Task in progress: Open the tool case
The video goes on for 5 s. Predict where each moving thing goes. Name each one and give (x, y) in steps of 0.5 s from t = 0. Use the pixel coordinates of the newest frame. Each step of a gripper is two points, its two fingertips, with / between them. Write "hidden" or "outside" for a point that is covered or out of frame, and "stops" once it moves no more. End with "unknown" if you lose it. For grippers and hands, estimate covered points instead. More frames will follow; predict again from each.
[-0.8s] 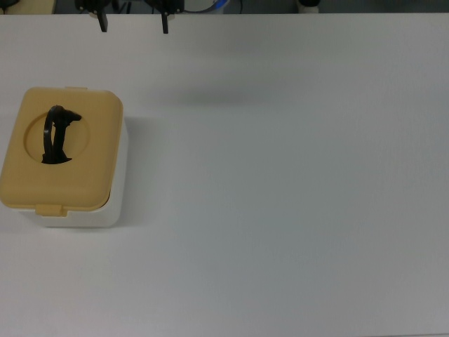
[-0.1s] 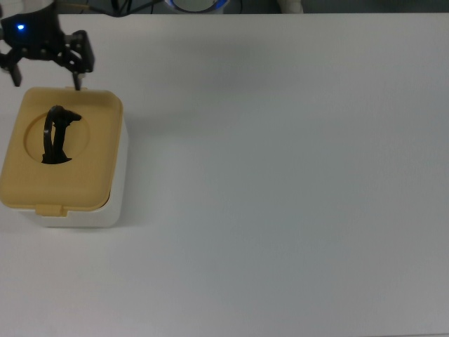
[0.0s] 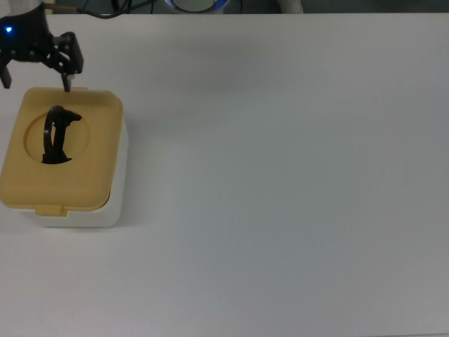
yellow lid with black handle: (62, 150) (62, 150) (62, 150) (60, 149) (51, 145) (134, 144) (210, 144) (241, 165) (241, 183) (241, 185) (238, 185)
gripper: (9, 84)/(66, 89) (12, 116)/(66, 117) (37, 124)/(74, 124) (49, 128)/(56, 128) (43, 125)/(47, 125) (117, 121)/(122, 121) (231, 118)/(235, 118) (244, 153)/(248, 153) (242, 171)/(246, 170) (240, 172)/(244, 172) (213, 150)/(240, 152)

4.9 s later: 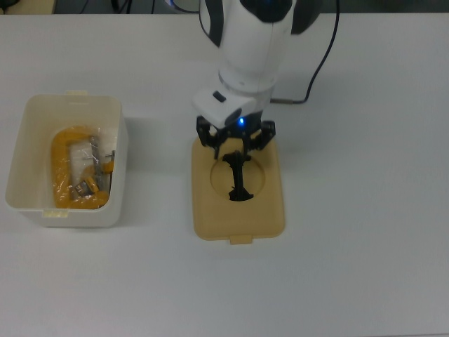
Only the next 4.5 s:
gripper: (220, 160)/(241, 162) (163, 95)/(214, 98) (118, 38)/(174, 40) (108, 7)/(166, 11) (117, 15)/(173, 16) (123, 22)/(177, 22) (120, 28)/(174, 27) (120, 29)/(174, 28) (109, 27)/(164, 28) (107, 25)/(162, 26)

